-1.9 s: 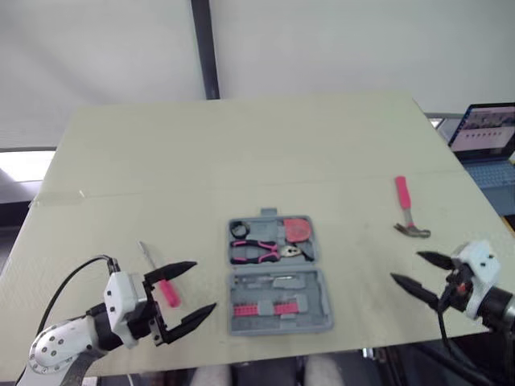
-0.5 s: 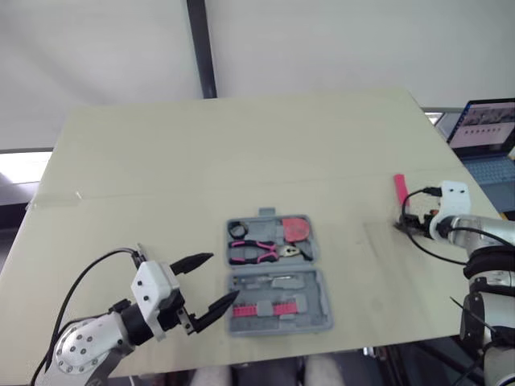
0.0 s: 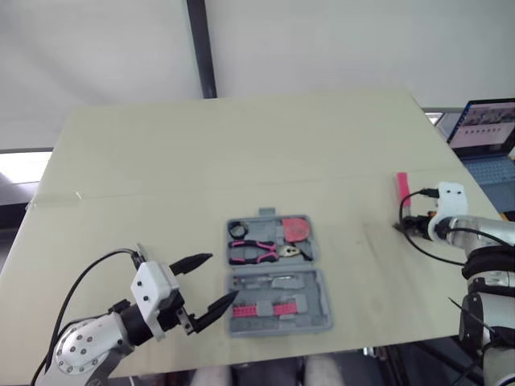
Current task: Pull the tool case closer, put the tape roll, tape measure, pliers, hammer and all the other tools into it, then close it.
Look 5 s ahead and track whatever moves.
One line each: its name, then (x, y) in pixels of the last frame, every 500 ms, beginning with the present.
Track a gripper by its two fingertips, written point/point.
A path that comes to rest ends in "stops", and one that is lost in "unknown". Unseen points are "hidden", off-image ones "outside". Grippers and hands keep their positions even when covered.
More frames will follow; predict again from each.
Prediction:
pink-handled hammer: (406, 206) (404, 208) (407, 213) (379, 245) (328, 276) (297, 285) (281, 288) (272, 293) stops
left gripper: (212, 255)/(238, 290) (212, 257)/(239, 294) (203, 261)/(229, 296) (182, 283)/(203, 321) (168, 303)/(184, 346) (169, 303)/(185, 348) (177, 296)/(193, 341) (178, 294)/(195, 337) (176, 298)/(194, 343) (180, 296)/(198, 340) (184, 294)/(201, 338)
right gripper: (403, 220)/(401, 226) (403, 219)/(403, 227) (413, 223)/(411, 230) (397, 251)/(394, 257) (352, 276)/(350, 282) (321, 282)/(319, 288) (303, 283)/(302, 290) (291, 287)/(291, 294) (288, 286)/(288, 294) (283, 285)/(283, 292) (278, 284)/(278, 289)

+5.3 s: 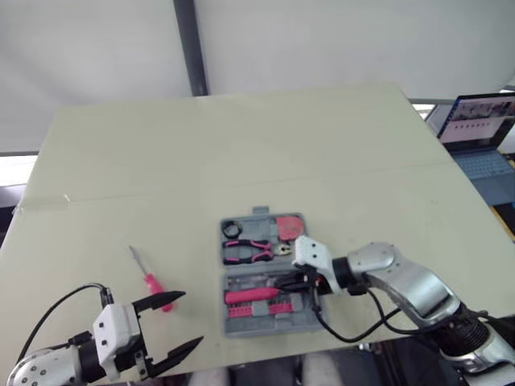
pink-handled screwdriver: (153, 284) (153, 284) (153, 284) (153, 284) (154, 286) (154, 286) (155, 285) (156, 283) (157, 282) (160, 280) (162, 278)
left gripper: (186, 293)/(204, 336) (186, 293)/(204, 336) (186, 293)/(203, 337) (185, 294)/(203, 338) (186, 294)/(203, 338) (186, 294)/(204, 338) (181, 297)/(200, 339) (168, 304)/(190, 341) (145, 317)/(172, 348) (133, 310)/(165, 326) (116, 297)/(154, 294)
right gripper: (274, 283)/(275, 287) (271, 286)/(272, 289) (269, 287)/(270, 290) (269, 287)/(270, 291) (269, 289)/(270, 292) (269, 291)/(270, 295) (290, 290)/(289, 301) (328, 286)/(326, 311) (365, 284)/(360, 324) (366, 274)/(362, 318) (366, 269)/(365, 314)

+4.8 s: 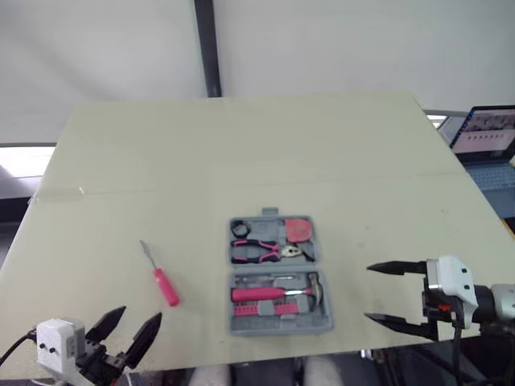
pink-handled screwdriver: (162, 278) (163, 278) (163, 277) (162, 277) (165, 282) (190, 302) (216, 322) (247, 320) (260, 322) (274, 314) (283, 316)
left gripper: (126, 306)/(161, 313) (116, 289)/(159, 282) (130, 280)/(167, 269) (144, 278)/(167, 270) (156, 283)/(168, 280) (183, 301)/(192, 304) (210, 319)/(216, 328) (238, 317)/(242, 328) (249, 317)/(251, 328) (263, 309)/(264, 320) (272, 311)/(273, 321)
right gripper: (366, 268)/(364, 314) (371, 262)/(369, 307) (378, 259)/(373, 303) (382, 259)/(374, 303) (384, 259)/(375, 302) (380, 265)/(372, 307) (376, 270)/(368, 312) (385, 276)/(378, 319) (387, 284)/(384, 330) (389, 288)/(387, 336) (392, 289)/(391, 337)

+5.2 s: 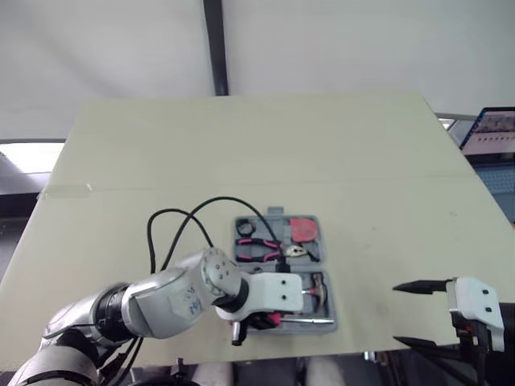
left gripper: (274, 314)/(274, 325) (270, 313)/(270, 324) (273, 314)/(273, 324) (280, 316)/(280, 325) (286, 310)/(286, 317) (287, 303)/(288, 308) (274, 304)/(275, 308) (277, 315)/(277, 319) (275, 316)/(275, 320) stops
right gripper: (393, 289)/(393, 337) (393, 289)/(393, 337) (393, 289)/(393, 338) (393, 291)/(393, 340) (389, 288)/(389, 337) (384, 285)/(384, 333) stops

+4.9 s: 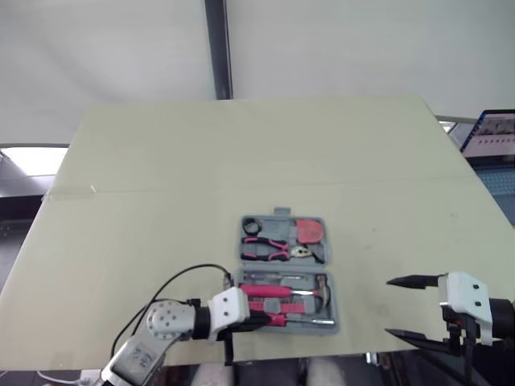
left gripper: (271, 317)/(271, 321) (276, 316)/(276, 320) (275, 317)/(275, 321) (276, 317)/(276, 321) (277, 318)/(277, 322) (254, 301)/(256, 304) (188, 300)/(204, 317) (139, 310)/(166, 335) (174, 293)/(179, 298) (208, 278)/(210, 281) (228, 268)/(230, 270)
right gripper: (386, 282)/(384, 329) (386, 285)/(385, 330) (386, 284)/(385, 330) (387, 285)/(385, 330) (387, 285)/(385, 330) (378, 275)/(375, 318) (371, 275)/(363, 315) (376, 279)/(366, 315) (365, 269)/(365, 271) (352, 265)/(352, 268) (337, 263)/(337, 266)

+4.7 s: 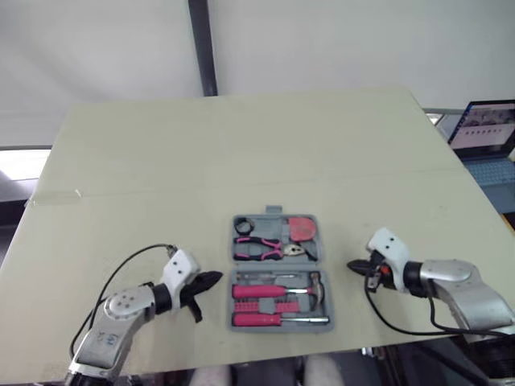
pink-handled hammer: (279, 291) (279, 291) (279, 290) (282, 296) (282, 302) (282, 308) (282, 311) stops
pink-handled screwdriver: (279, 320) (279, 320) (279, 319) (284, 327) (285, 334) (284, 341) (284, 344) stops
grey tool case: (280, 273) (280, 273) (279, 272) (280, 277) (280, 283) (281, 289) stops
left gripper: (221, 273)/(223, 275) (233, 265)/(234, 267) (237, 263)/(239, 265) (237, 272)/(239, 274) (237, 278)/(239, 280) (237, 283)/(238, 285) (237, 285)/(238, 288) (236, 286)/(238, 288) (242, 297)/(243, 300) (252, 314)/(253, 318) (261, 328)/(262, 331)
right gripper: (347, 264)/(347, 266) (331, 263)/(331, 265) (319, 262)/(319, 265) (318, 266)/(318, 268) (318, 271)/(318, 273) (319, 276)/(319, 278) (319, 279)/(319, 282) (318, 280)/(318, 283) (321, 268)/(321, 270) (327, 246)/(326, 248) (331, 226)/(330, 228)

